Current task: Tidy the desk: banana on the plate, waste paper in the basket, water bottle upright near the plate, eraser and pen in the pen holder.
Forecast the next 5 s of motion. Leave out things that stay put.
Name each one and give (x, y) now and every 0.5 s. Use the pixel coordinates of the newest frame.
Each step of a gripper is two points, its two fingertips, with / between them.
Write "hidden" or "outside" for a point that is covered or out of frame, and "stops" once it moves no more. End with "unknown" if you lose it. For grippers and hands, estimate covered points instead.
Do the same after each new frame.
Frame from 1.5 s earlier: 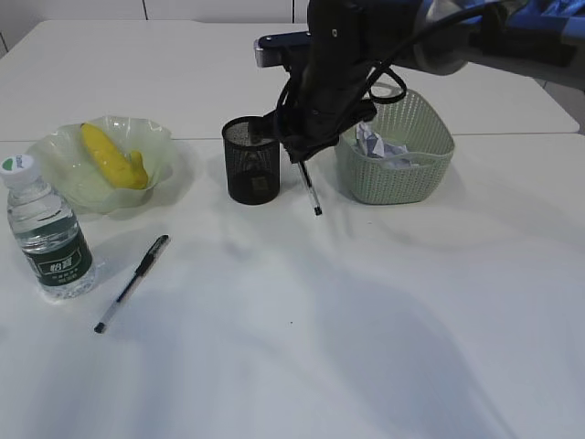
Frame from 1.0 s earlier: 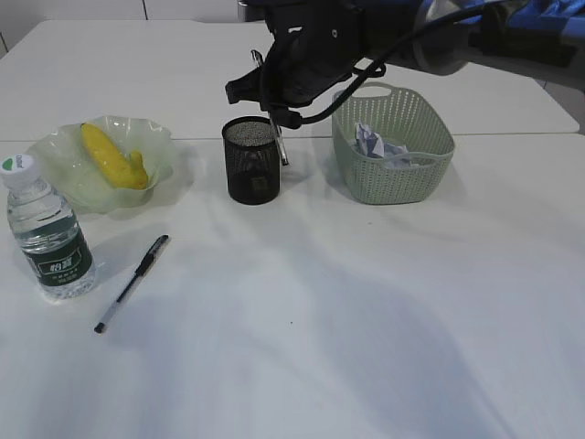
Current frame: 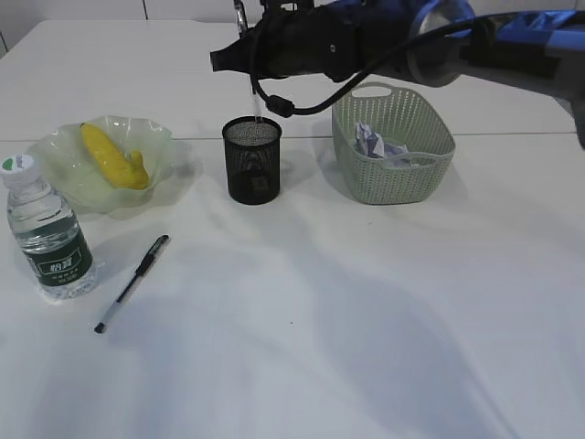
black and clear pen: (249, 60) (248, 76) (247, 91) (246, 104) (250, 130) (252, 146) stops
robot's left gripper: outside outside outside outside outside outside outside outside outside/(6, 243) (26, 230)/(53, 239) (91, 241)/(116, 249)
robot's right gripper: (244, 56)/(247, 55) (242, 66)/(245, 65) (242, 71)/(245, 70) (243, 94)/(246, 94) (241, 97)/(250, 95) (243, 104)/(257, 100) (270, 88)/(285, 84) (326, 111)/(344, 107) (304, 122)/(323, 119) (311, 100)/(332, 96) (382, 177)/(403, 170)

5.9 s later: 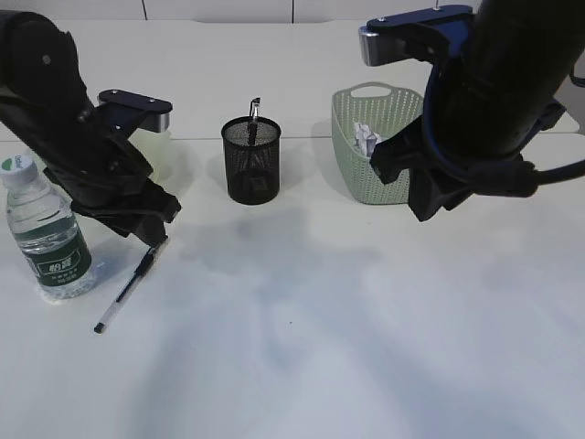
black and clear pen: (132, 284) (132, 284) (132, 284) (132, 284) (132, 284) (133, 280) (133, 274) (133, 257) (143, 199) (170, 118) (194, 65)
robot's left gripper: (139, 232)/(161, 240) (144, 255)/(165, 264) (153, 241)/(174, 250) (145, 244)/(166, 251) (150, 261)/(170, 268) (155, 263)/(166, 267) (159, 263)/(163, 264) (162, 237)/(165, 238) (166, 172)/(169, 173) (193, 94)/(196, 94) (193, 21)/(196, 21)

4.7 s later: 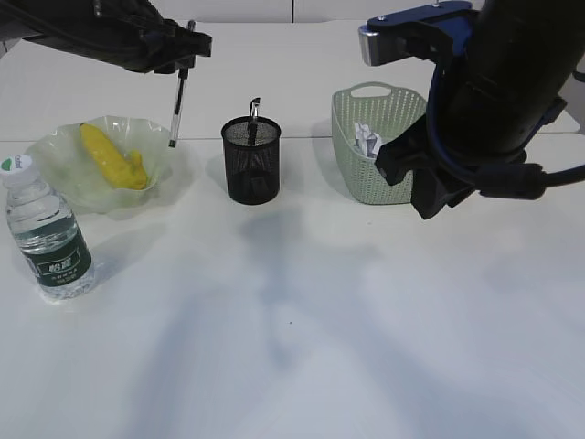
black and clear pen: (182, 84) (203, 51) (215, 53) (227, 67) (233, 98) (234, 130) (236, 149) (242, 150) stops
robot's left gripper: (194, 55)/(197, 55) (212, 19)/(215, 19) (219, 18)/(222, 18) (235, 41)/(237, 40) (242, 72)/(245, 72) (243, 97)/(247, 98) (234, 90)/(258, 90) (220, 71)/(244, 73) (163, 107)/(186, 111) (101, 128)/(127, 128) outside/(12, 114)
robot's right gripper: (424, 209)/(444, 199) (424, 209)/(444, 199) (424, 209)/(444, 199) (424, 208)/(444, 199) (424, 208)/(444, 199) (424, 208)/(444, 199) (424, 208)/(444, 199) (424, 208)/(445, 199) (444, 196)/(464, 185) (447, 195)/(466, 182) (485, 186)/(504, 176)

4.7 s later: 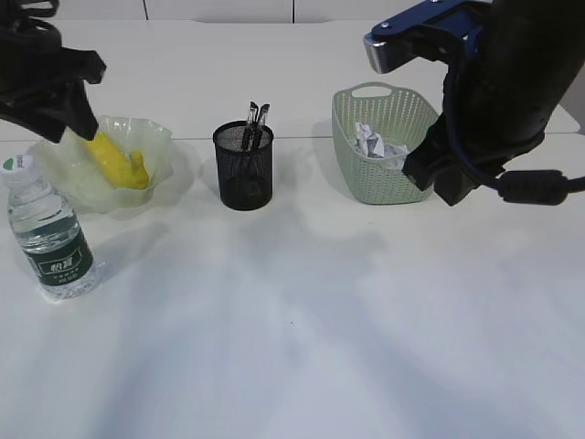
robot's left gripper: (65, 134)/(91, 133) outside outside outside stops
robot's right gripper: (450, 194)/(468, 181) (511, 179)/(531, 172) (539, 131)/(561, 124) outside outside stops

